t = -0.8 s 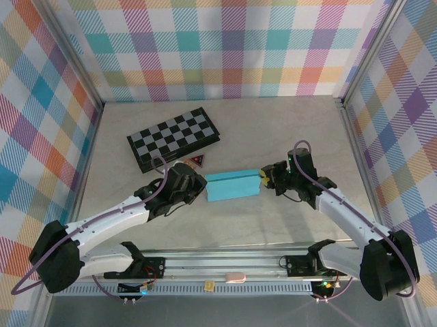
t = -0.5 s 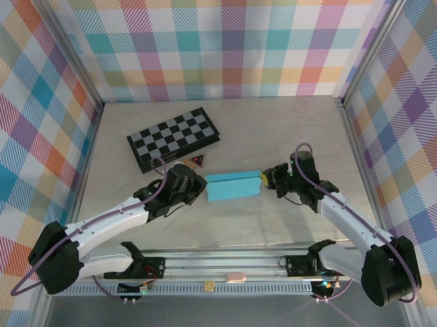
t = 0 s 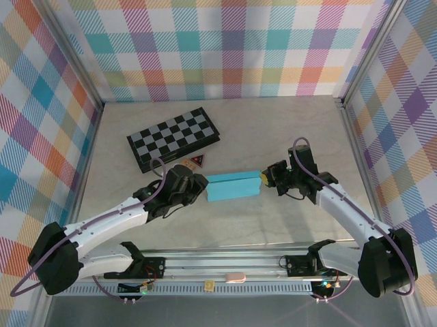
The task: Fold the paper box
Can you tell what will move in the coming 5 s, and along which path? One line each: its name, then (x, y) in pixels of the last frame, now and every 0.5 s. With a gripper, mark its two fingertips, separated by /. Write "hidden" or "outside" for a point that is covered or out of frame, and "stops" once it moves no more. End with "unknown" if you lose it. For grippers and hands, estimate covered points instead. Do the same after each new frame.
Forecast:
teal paper box: (233, 186) (234, 187) (236, 187) (238, 187) (239, 186) (241, 186) (241, 183) (239, 176) (237, 170) stops
robot's left gripper: (200, 188)/(205, 182) (198, 189)/(205, 180) (205, 180)/(206, 179) (209, 181)/(210, 180) (211, 182)/(211, 181) (215, 183)/(215, 182) (199, 182)/(205, 173) (189, 181)/(195, 172) (176, 176)/(192, 161) (122, 170)/(148, 158) (115, 192)/(142, 185)
robot's right gripper: (262, 179)/(262, 179) (262, 180)/(262, 180) (262, 180)/(262, 180) (263, 179)/(269, 193) (250, 171)/(256, 187) (244, 174)/(250, 189) (252, 182)/(255, 190) (245, 168)/(250, 181) (266, 160)/(279, 179) (302, 160)/(327, 169) (291, 182)/(315, 183)

